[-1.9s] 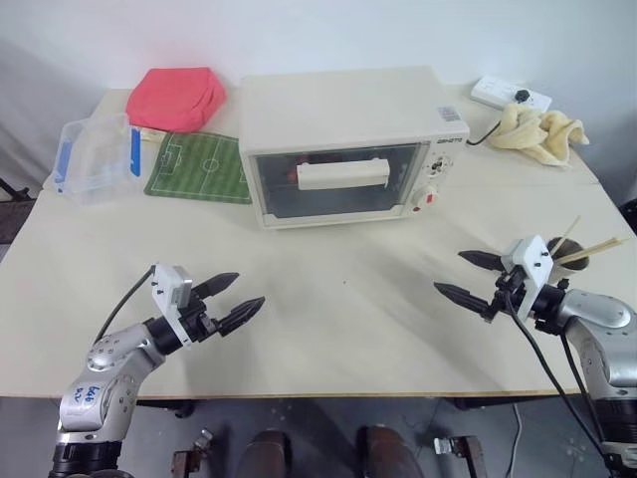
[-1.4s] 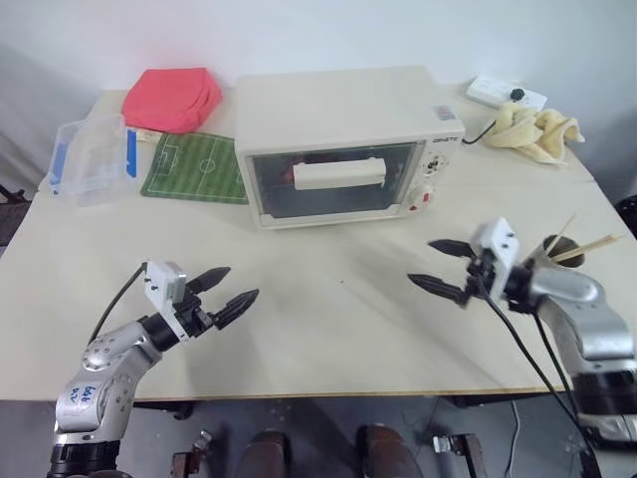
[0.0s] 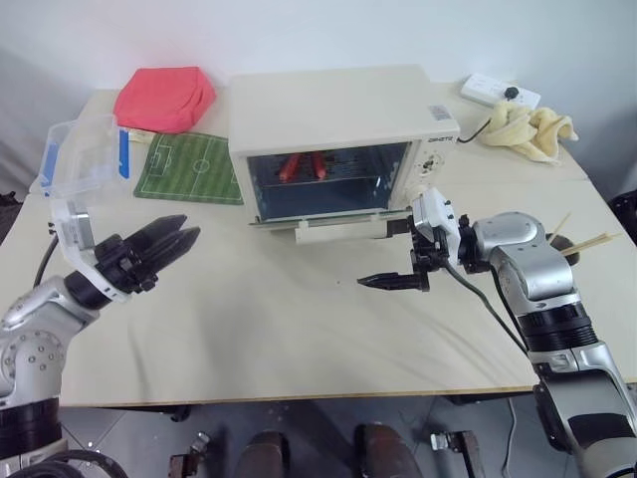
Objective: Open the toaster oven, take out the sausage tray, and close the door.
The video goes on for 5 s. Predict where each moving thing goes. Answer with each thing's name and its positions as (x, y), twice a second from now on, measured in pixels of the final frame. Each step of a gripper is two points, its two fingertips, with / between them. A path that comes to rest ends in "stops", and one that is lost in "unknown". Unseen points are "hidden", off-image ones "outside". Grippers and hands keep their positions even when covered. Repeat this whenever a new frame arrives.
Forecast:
glass oven door with white handle: (329, 219) (327, 220) (328, 219) (333, 213) (335, 215) (335, 241) (338, 257) (337, 257) (337, 257) (332, 258) (328, 259)
left gripper: (187, 216)/(200, 229) (226, 211)/(233, 217) (252, 210)/(257, 214) (253, 206)/(258, 213) (262, 203)/(258, 216) (275, 233)/(273, 240) (285, 258)/(286, 261) (278, 247)/(279, 250) (272, 236)/(283, 250) (248, 223)/(267, 240) (224, 220)/(247, 234)
right gripper: (362, 229)/(357, 281) (359, 231)/(353, 284) (360, 234)/(354, 287) (360, 231)/(357, 279) (370, 237)/(369, 282) (425, 218)/(430, 269) (410, 183)/(414, 239) (364, 178)/(362, 217) (334, 161)/(333, 191) (329, 166)/(329, 184) (325, 174)/(326, 183)

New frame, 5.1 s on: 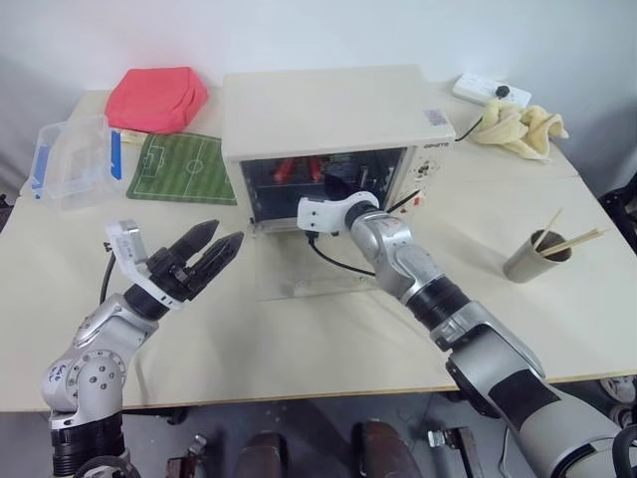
glass oven door with white handle: (327, 259) (325, 260) (321, 258) (317, 257) (315, 256) (315, 256) (324, 253) (324, 253) (324, 253) (326, 255) (328, 258)
metal tray with sausages: (317, 168) (317, 171) (314, 171) (311, 171) (311, 174) (313, 182) (318, 186) (317, 189) (318, 190) (320, 195) (322, 200)
left gripper: (219, 220)/(243, 233) (213, 212)/(237, 221) (226, 201)/(248, 212) (238, 189)/(258, 203) (245, 182)/(265, 198) (242, 180)/(263, 195) (229, 172)/(249, 184) (226, 171)/(246, 182) (225, 170)/(246, 181) (229, 178)/(246, 191) (235, 192)/(249, 207)
right gripper: (324, 175)/(325, 183) (324, 178)/(325, 185) (322, 180)/(323, 186) (319, 181)/(321, 187) (318, 187)/(320, 192) (322, 200)/(323, 206) (331, 206)/(332, 214) (331, 195)/(331, 210) (330, 195)/(331, 207) (332, 202)/(334, 209) (336, 208)/(338, 215)

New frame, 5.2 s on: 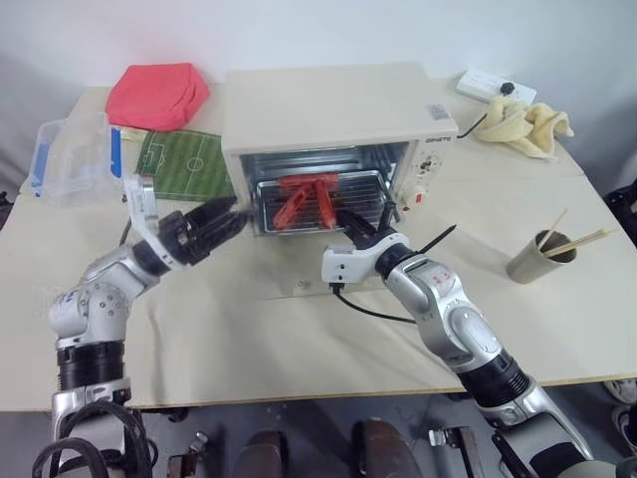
metal tray with sausages: (322, 202) (322, 204) (325, 206) (323, 213) (320, 221) (317, 229) (331, 229) (335, 235) (329, 242) (320, 249) (299, 257)
left gripper: (237, 197)/(250, 213) (242, 175)/(257, 191) (241, 178)/(259, 193) (247, 193)/(258, 207) (254, 211)/(257, 223) (261, 229)/(256, 240) (274, 245)/(271, 251) (278, 251)/(275, 256) (274, 259)/(272, 264) (269, 268)/(267, 273) (253, 282)/(254, 288)
right gripper: (337, 210)/(339, 217) (336, 212)/(338, 219) (340, 216)/(342, 222) (340, 221)/(342, 228) (338, 226)/(340, 233) (335, 232)/(338, 239) (335, 228)/(338, 237) (333, 225)/(336, 265) (357, 226)/(359, 262) (388, 228)/(389, 249) (408, 244)/(409, 253)

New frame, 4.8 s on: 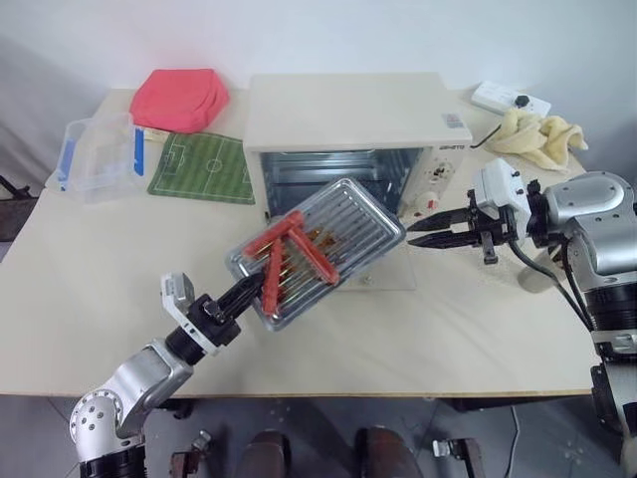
glass oven door with white handle: (339, 256) (343, 256) (342, 256) (342, 256) (342, 252) (341, 223) (336, 185) (330, 184) (335, 184) (354, 184) (342, 183)
metal tray with sausages: (316, 253) (275, 264) (236, 280) (192, 293) (166, 297) (149, 306) (182, 311) (248, 297) (305, 290) (329, 296) (324, 297)
left gripper: (266, 273)/(265, 279) (234, 296)/(237, 301) (196, 318)/(200, 323) (152, 334)/(156, 339) (128, 340)/(132, 345) (109, 348)/(112, 353) (136, 340)/(137, 346) (196, 310)/(194, 317) (252, 288)/(249, 293) (283, 282)/(279, 287) (283, 274)/(276, 283)
right gripper: (406, 229)/(407, 242) (411, 267)/(412, 270) (399, 264)/(400, 267) (422, 269)/(423, 272) (415, 276)/(416, 280) (387, 254)/(388, 258) (370, 203)/(371, 207) (384, 201)/(385, 205) (415, 235)/(416, 239) (418, 247)/(419, 251) (415, 247)/(416, 250)

